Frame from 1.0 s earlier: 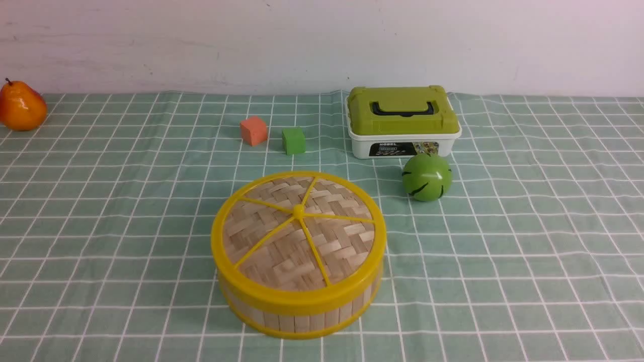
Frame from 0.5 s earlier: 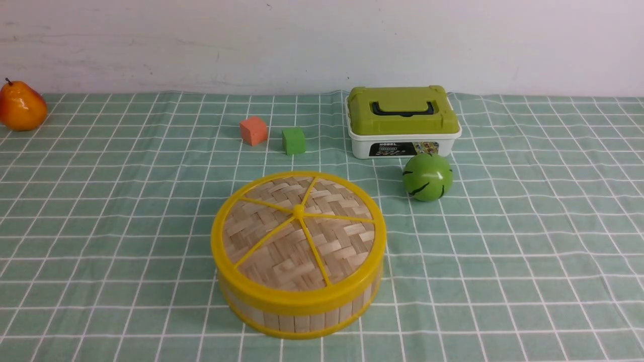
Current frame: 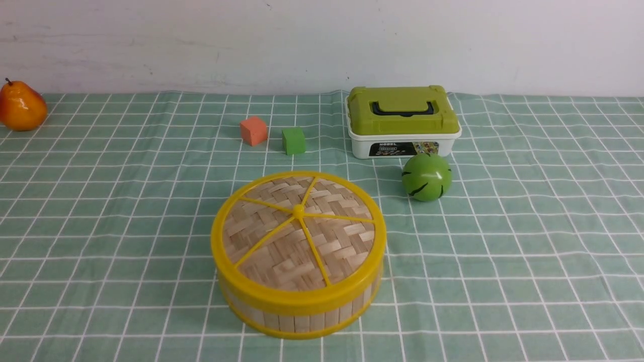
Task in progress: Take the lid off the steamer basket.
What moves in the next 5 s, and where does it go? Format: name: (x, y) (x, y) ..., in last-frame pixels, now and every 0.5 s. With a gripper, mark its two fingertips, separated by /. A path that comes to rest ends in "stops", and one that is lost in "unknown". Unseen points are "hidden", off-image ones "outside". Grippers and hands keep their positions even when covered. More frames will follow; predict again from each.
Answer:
yellow-rimmed woven steamer lid: (299, 239) (299, 239) (299, 239) (299, 239) (299, 239) (299, 239) (299, 239) (299, 239) (299, 239) (304, 231) (327, 191)
robot's right gripper: outside outside outside outside outside outside outside (521, 192)/(522, 191) (327, 193)/(345, 176) (289, 213)/(310, 194) (295, 210)/(300, 205)

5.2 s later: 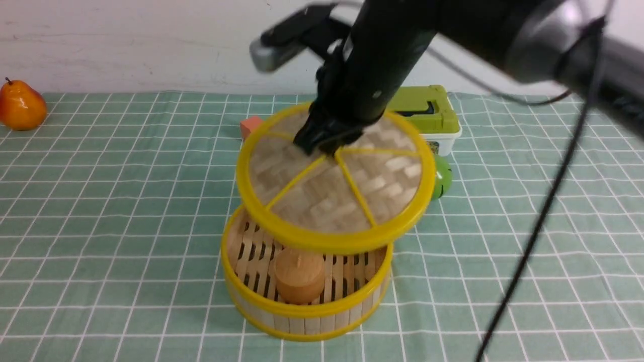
yellow-rimmed woven steamer lid: (336, 175) (474, 216) (536, 253) (508, 269) stops
robot's right gripper: (319, 157)/(325, 152) (544, 129)/(553, 125) (525, 217)/(533, 215) (500, 226)/(524, 222) (631, 161)/outside outside outside outside outside stops

